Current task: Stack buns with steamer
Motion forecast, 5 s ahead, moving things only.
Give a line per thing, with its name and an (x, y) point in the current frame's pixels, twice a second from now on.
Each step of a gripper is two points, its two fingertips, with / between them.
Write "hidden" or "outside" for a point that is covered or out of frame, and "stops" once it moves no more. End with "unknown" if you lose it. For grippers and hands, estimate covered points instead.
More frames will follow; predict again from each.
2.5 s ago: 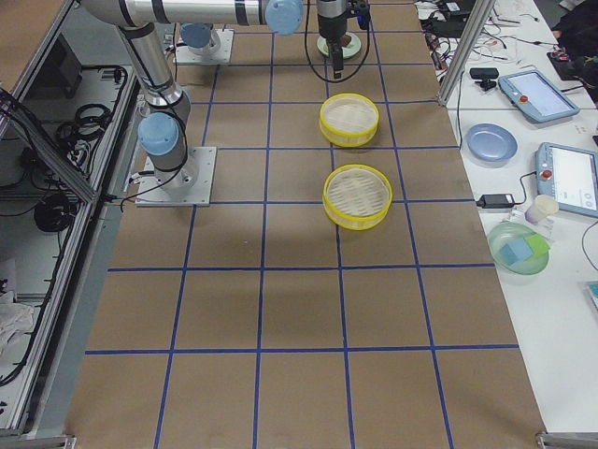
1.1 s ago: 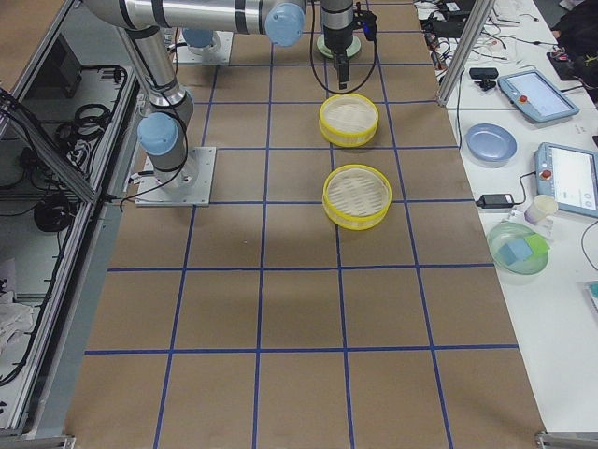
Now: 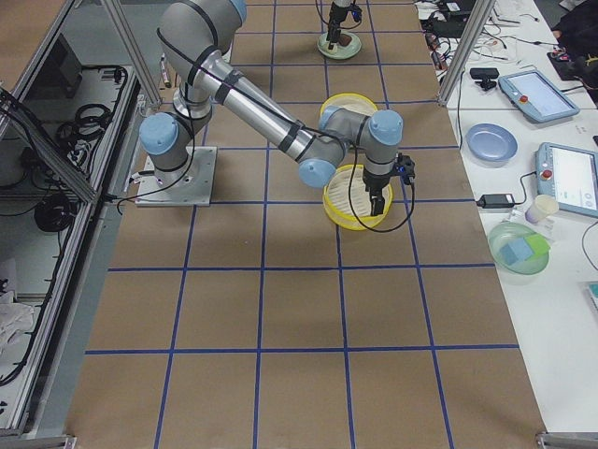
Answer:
yellow steamer basket: (357, 196) (357, 196) (357, 196) (357, 195) (358, 194) (361, 187) (365, 163) (368, 137) (368, 118) (365, 102) (361, 102)
white bun: (335, 47) (339, 43) (346, 44) (354, 55) (362, 67) (351, 96) hidden hidden hidden hidden hidden
robot's left gripper: (328, 41)/(331, 50) (330, 46)/(331, 48) (346, 35)/(346, 37) (361, 46)/(362, 47) (359, 75)/(360, 75) (351, 95)/(353, 95) (348, 88)/(359, 90) (357, 57)/(367, 60) (357, 25)/(363, 33) (355, 17)/(356, 27) (350, 20)/(346, 29)
robot's right gripper: (369, 191)/(374, 214) (367, 202)/(371, 224) (365, 208)/(368, 224) (363, 217)/(364, 221) (365, 220)/(366, 222) (368, 212)/(368, 214) (368, 203)/(369, 205) (370, 163)/(371, 165) (369, 127)/(369, 128) (362, 119)/(362, 120) (354, 122)/(354, 123)

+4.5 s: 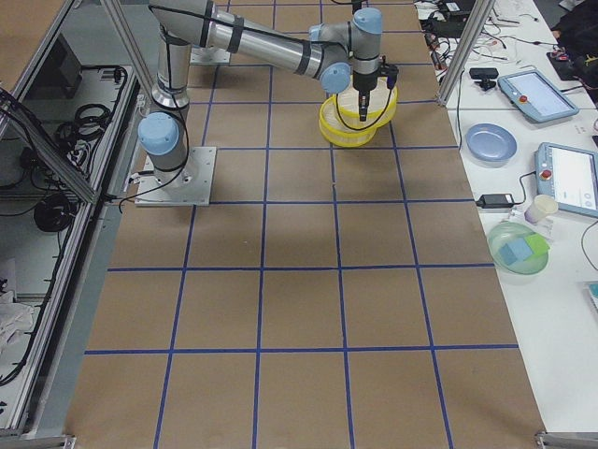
yellow steamer basket: (365, 101) (361, 102) (356, 104) stops
robot's left gripper: (355, 17)/(356, 27) (349, 21)/(346, 30) (346, 30)/(342, 38) (346, 35)/(342, 43) (345, 39)/(342, 44) (346, 38)/(346, 40) (351, 35)/(351, 36) (359, 32)/(360, 33) (363, 31)/(364, 32) (373, 35)/(374, 35) (372, 54)/(374, 54)
robot's right gripper: (362, 119)/(362, 120) (354, 122)/(354, 123) (351, 125)/(351, 127) (350, 127)/(350, 128) (349, 126)/(348, 127) (347, 120)/(347, 123) (347, 117)/(346, 122) (349, 107)/(347, 119) (342, 77)/(341, 93) (329, 54)/(334, 71) (327, 46)/(334, 62)

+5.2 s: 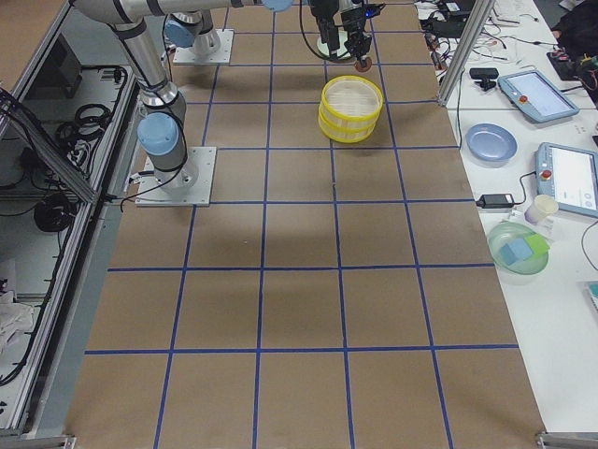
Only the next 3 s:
brown bun: (363, 64) (355, 78) (352, 90) (356, 95) (360, 100) stops
robot's left gripper: (364, 67)/(365, 67) (348, 76)/(360, 75) (346, 74)/(361, 72) (348, 61)/(361, 62) (352, 20)/(357, 29) outside/(347, 3) outside

